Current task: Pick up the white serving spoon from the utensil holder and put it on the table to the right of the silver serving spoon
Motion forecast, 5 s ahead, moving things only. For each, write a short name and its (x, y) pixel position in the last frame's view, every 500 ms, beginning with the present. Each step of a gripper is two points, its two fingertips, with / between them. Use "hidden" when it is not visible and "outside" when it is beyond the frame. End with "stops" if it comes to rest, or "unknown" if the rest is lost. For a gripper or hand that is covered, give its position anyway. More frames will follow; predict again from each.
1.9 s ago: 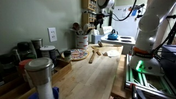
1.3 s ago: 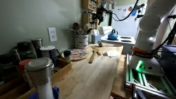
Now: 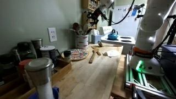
gripper: (92, 26)/(87, 22) (90, 26)/(85, 21) (88, 26)/(84, 21) (88, 26)/(84, 21) (88, 26)/(84, 20) (87, 24)/(85, 18) (86, 25)/(84, 18) (85, 26)/(83, 19) (84, 24)/(83, 22) (84, 23)/(84, 22) (84, 21)/(83, 20)

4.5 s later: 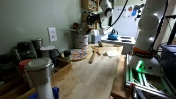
white slotted serving spoon: (84, 31) (84, 29) (85, 26) (85, 24) (86, 21) (88, 15) (92, 11) (99, 12) (105, 19) (109, 25) (112, 29)
gripper: (84, 23)/(84, 22) (84, 21)/(83, 20) (84, 17)/(84, 16) (85, 15)/(85, 14) (86, 13)/(86, 11) (88, 6)/(88, 5) outside outside (101, 10)/(101, 9) (102, 19)/(102, 18) (105, 25)/(104, 25)

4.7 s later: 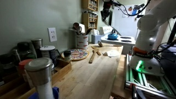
white slotted serving spoon: (111, 27) (113, 30) (114, 32) (113, 33) (111, 36) (109, 39) (107, 41) (106, 42) (106, 43) stops
gripper: (104, 21)/(103, 21) (105, 25)/(104, 25) (105, 28)/(104, 28) (105, 31)/(104, 32) (102, 33)/(101, 33) (101, 36)/(100, 36) (100, 40)/(99, 40) (100, 42)/(99, 42) (99, 42)/(98, 42) (99, 39)/(95, 41) (103, 34)/(98, 35)

